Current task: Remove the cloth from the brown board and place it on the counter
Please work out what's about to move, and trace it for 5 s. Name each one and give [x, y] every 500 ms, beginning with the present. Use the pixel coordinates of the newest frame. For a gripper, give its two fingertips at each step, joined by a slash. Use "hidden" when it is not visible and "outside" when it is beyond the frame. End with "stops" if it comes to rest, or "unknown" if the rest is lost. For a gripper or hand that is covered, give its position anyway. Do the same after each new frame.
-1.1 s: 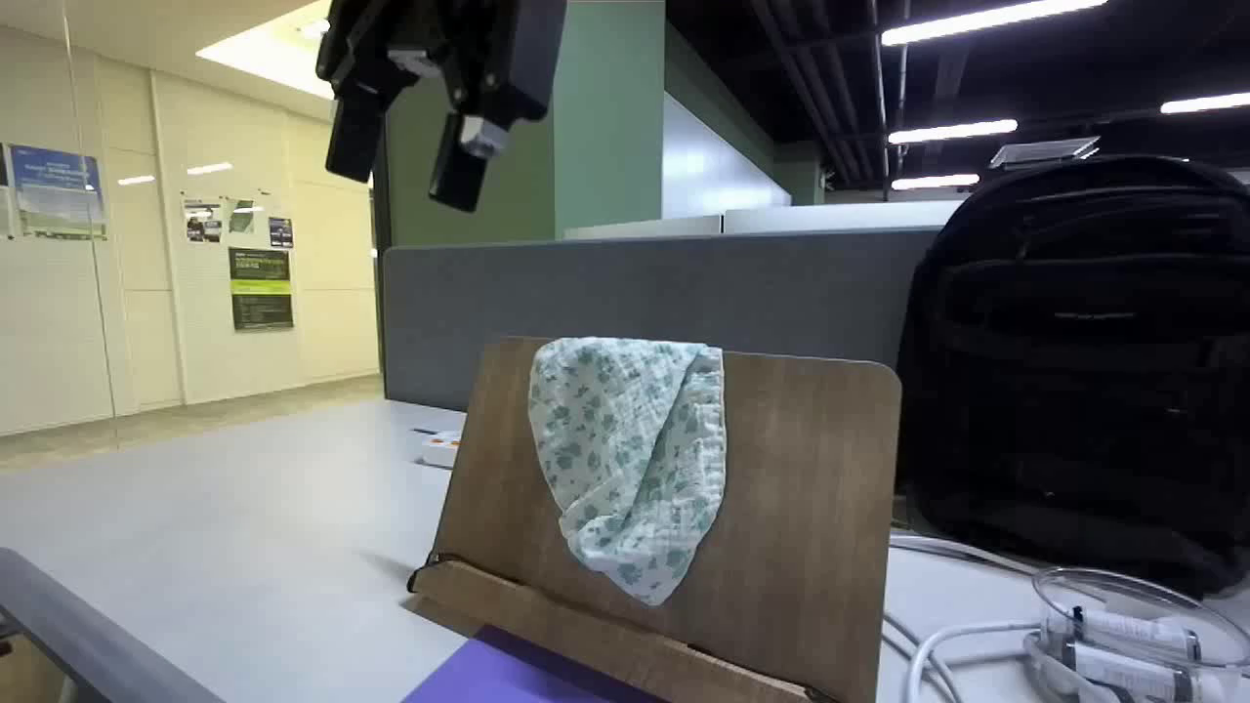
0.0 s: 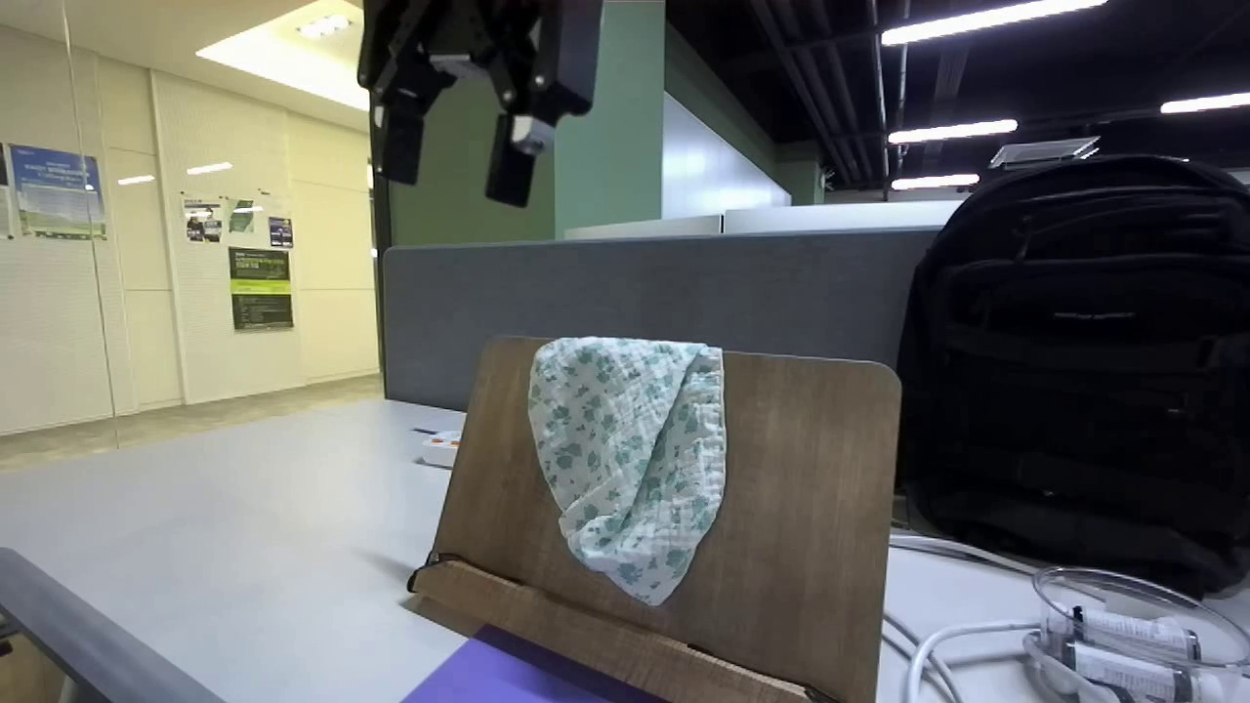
white cloth with green floral print: [631, 457] [631, 457] [631, 457] [631, 457] [631, 457] [627, 457] [612, 456] [540, 439] [431, 435] [383, 470] [396, 516]
black two-finger gripper: [398, 180]/[508, 203] [534, 209]/[652, 212] [586, 256]/[697, 264] [610, 298]/[721, 309] [619, 341]/[722, 353] [628, 370]/[698, 380] [629, 381]/[652, 385] [539, 362]/[548, 364] [422, 364]/[430, 366] [378, 399]/[400, 399] [383, 437]/[432, 432]

